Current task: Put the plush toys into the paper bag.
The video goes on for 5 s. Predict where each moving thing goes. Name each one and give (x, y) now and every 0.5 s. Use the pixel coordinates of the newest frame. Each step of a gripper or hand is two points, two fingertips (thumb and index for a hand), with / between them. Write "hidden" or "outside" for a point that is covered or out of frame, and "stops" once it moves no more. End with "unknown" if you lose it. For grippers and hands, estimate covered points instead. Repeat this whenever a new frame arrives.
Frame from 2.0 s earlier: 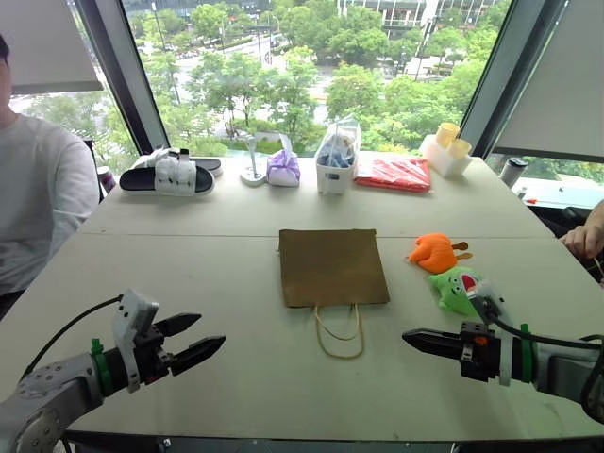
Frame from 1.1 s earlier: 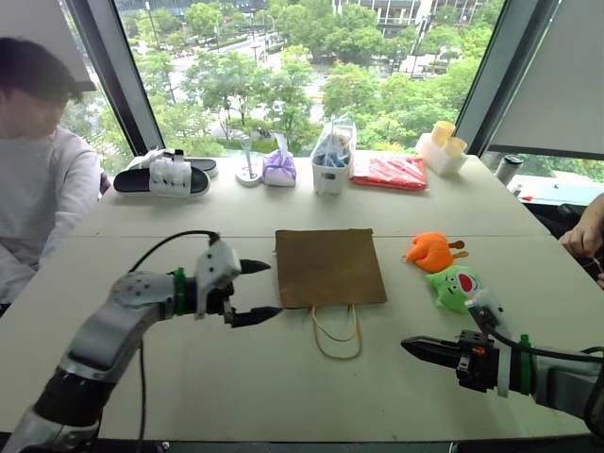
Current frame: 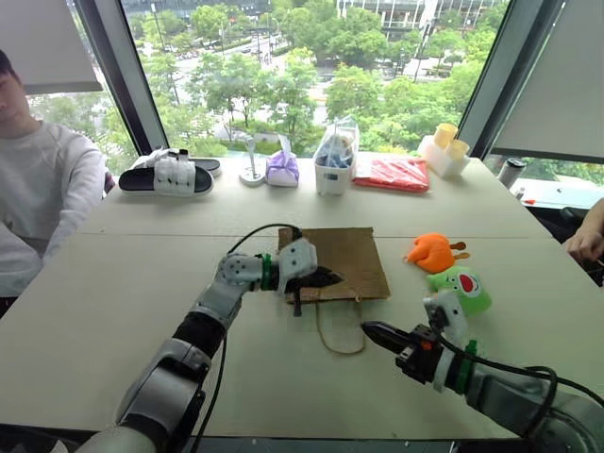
brown paper bag: (333, 266) (340, 252) (338, 255) (330, 260) (325, 257) (313, 276) (315, 278) stops
green plush toy: (460, 290) (452, 287) (445, 284) (444, 283) (444, 283) (444, 283) (444, 284) (446, 284) (444, 284) (450, 285) (425, 283)
orange plush chicken: (434, 253) (427, 250) (420, 248) (419, 248) (418, 247) (418, 247) (418, 247) (418, 247) (418, 247) (422, 249) (423, 249)
left gripper: (343, 277)/(342, 280) (347, 229)/(346, 233) (354, 231)/(353, 234) (361, 208)/(360, 212) (382, 201)/(381, 203) (371, 208)/(370, 211) (367, 217)/(366, 220) (376, 230)/(375, 233) stops
right gripper: (361, 324)/(361, 327) (351, 277)/(348, 280) (327, 266)/(324, 269) (321, 264)/(318, 268) (318, 264)/(315, 267) (321, 267)/(319, 270) (347, 278)/(345, 281) (454, 232)/(428, 226) (447, 267)/(428, 276) (444, 274)/(434, 286) (419, 270)/(411, 281)
human hand on the left: (595, 258)/(584, 260) (593, 253)/(585, 259) (586, 247)/(579, 253) (584, 247)/(576, 252) (584, 246)/(574, 253) (585, 246)/(577, 253) (586, 247)/(578, 254) (590, 247)/(582, 254) (587, 247)/(579, 253) (593, 251)/(583, 257) (595, 253)/(585, 257)
human hand on the right: outside (595, 269)/(593, 278) (586, 261)/(582, 274) (584, 260)/(580, 272) (584, 260)/(578, 272) (585, 260)/(579, 272) (584, 260)/(579, 274) (589, 261)/(583, 274) (586, 260)/(581, 273) (590, 262)/(584, 274) (592, 263)/(587, 273)

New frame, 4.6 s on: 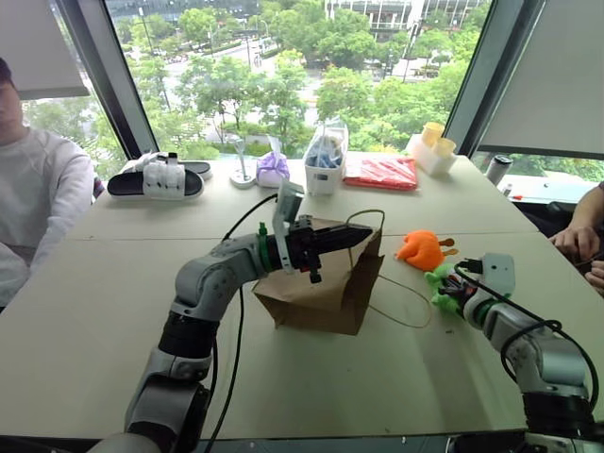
brown paper bag: (319, 278) (319, 279) (320, 280) (318, 282) (315, 284) (321, 273) (331, 254) (337, 258) (344, 257) stops
green plush toy: (452, 288) (419, 281) (385, 275) (354, 278) (341, 276) hidden hidden hidden (333, 257) stops
left gripper: (374, 228)/(373, 231) (375, 227)/(374, 230) (376, 226)/(375, 228) (376, 227)/(375, 230) (370, 228)/(369, 231) (364, 228)/(363, 231) (358, 228)/(357, 230) (360, 214)/(359, 216) (353, 203)/(352, 206) (340, 200)/(339, 203) (339, 202)/(338, 204)
right gripper: (446, 277)/(438, 289) (412, 269)/(404, 279) (377, 261)/(371, 269) (346, 265)/(341, 274) (360, 247)/(344, 269) (382, 229)/(357, 249) (396, 212)/(365, 224) (413, 223)/(383, 229) (435, 226)/(406, 226) (458, 231)/(424, 223) (430, 242)/(411, 241)
human hand on the left: (595, 253)/(586, 259) (595, 253)/(585, 257) (595, 254)/(583, 256) (595, 255)/(584, 257) (592, 249)/(581, 259) (590, 246)/(582, 257) (592, 248)/(584, 255) (588, 247)/(582, 253) (594, 244)/(588, 250) stops
human hand on the right: (593, 264)/(586, 275) (592, 263)/(587, 273) (591, 261)/(589, 272) (595, 266)/(592, 273) (589, 263)/(587, 275) (591, 262)/(588, 275) (593, 263)/(590, 276) (589, 262)/(585, 274) outside outside (600, 250)/(596, 261)

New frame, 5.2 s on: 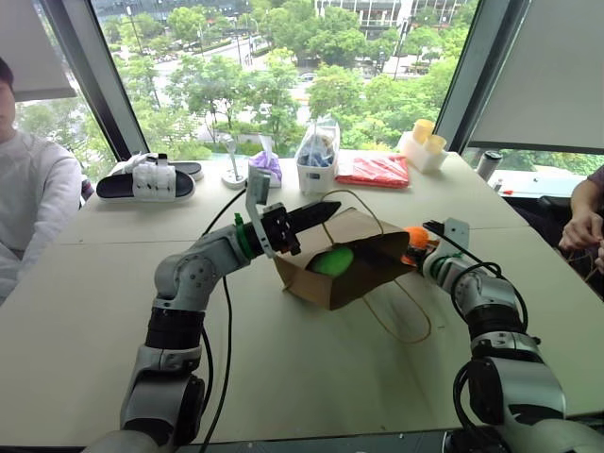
brown paper bag: (343, 258) (348, 260) (350, 261) (351, 261) (350, 265) (350, 268) (351, 267) (351, 266) (352, 265) (359, 267) (358, 271)
green plush toy: (329, 259) (334, 260) (340, 260) (341, 260) hidden hidden (342, 265) (342, 265) (342, 264) hidden hidden
orange plush chicken: (415, 246) (466, 193) (429, 246) (408, 255) (381, 260) (368, 267) (366, 270) (366, 269) (365, 268) (365, 265) (360, 268)
left gripper: (342, 202)/(341, 205) (352, 201)/(351, 204) (367, 192)/(367, 194) (373, 193)/(373, 196) (375, 193)/(375, 196) (377, 193)/(377, 196) (374, 190)/(374, 192) (371, 187)/(371, 190) (370, 187)/(370, 190) (356, 172)/(356, 174) (344, 179)/(344, 182)
right gripper: (421, 245)/(406, 249) (473, 189)/(457, 198) (428, 247)/(421, 252) (408, 254)/(401, 260) (379, 257)/(371, 264) (385, 250)/(371, 260) (430, 282)/(421, 288) (433, 317)/(431, 319) (426, 320)/(423, 322) (447, 250)/(444, 252) (434, 223)/(431, 225)
human hand on the left: (598, 240)/(590, 244) (600, 241)/(590, 244) (600, 240)/(589, 243) (602, 241)/(591, 243) (602, 245)/(591, 248) (602, 246)/(592, 249) (602, 249)/(589, 252) (602, 248)/(592, 251) (601, 246)/(591, 249) outside (600, 254)/(590, 255)
human hand on the right: (600, 250)/(596, 261) outside outside outside outside outside outside outside (599, 262)/(597, 271) outside outside

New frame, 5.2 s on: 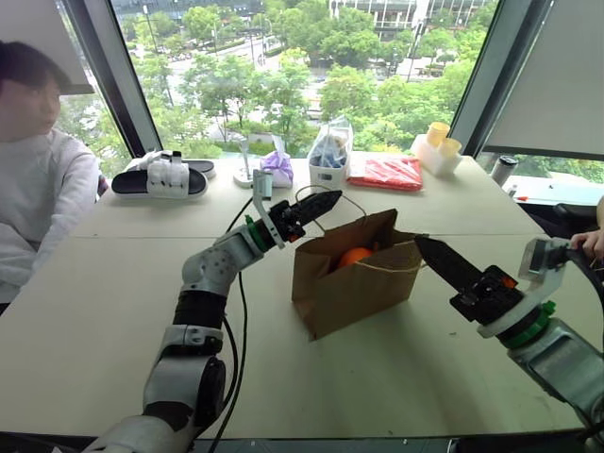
brown paper bag: (355, 273) (345, 269) (319, 256) (319, 257) (317, 257) (321, 256) (325, 256) (347, 264) (368, 272) (360, 270) (352, 270)
orange plush chicken: (357, 271) (342, 265) (320, 248) (319, 249) (316, 248) (319, 248) (319, 247) hidden hidden hidden hidden
left gripper: (342, 191)/(342, 193) (312, 193)/(313, 196) (271, 222)/(286, 226) (270, 233)/(290, 245) (280, 259)/(302, 279) (303, 269)/(330, 293) (306, 263)/(333, 286) (319, 253)/(335, 269) (332, 243)/(337, 251) (292, 242)/(301, 256) (251, 239)/(267, 264)
right gripper: (417, 235)/(414, 238) (437, 265)/(434, 268) (361, 297)/(359, 300) (350, 281)/(349, 284) (338, 268)/(336, 270) (316, 270)/(315, 273) (320, 269)/(319, 272) (352, 270)/(350, 273) (384, 271)/(382, 274) (397, 289)/(395, 291) (398, 304)/(396, 307)
human hand on the left: (600, 254)/(590, 255) (598, 251)/(586, 251) (602, 257)/(592, 258) (601, 258)/(594, 266) (600, 244)/(596, 258) (602, 249)/(592, 254) (601, 250)/(591, 253) (599, 250)/(587, 251) stops

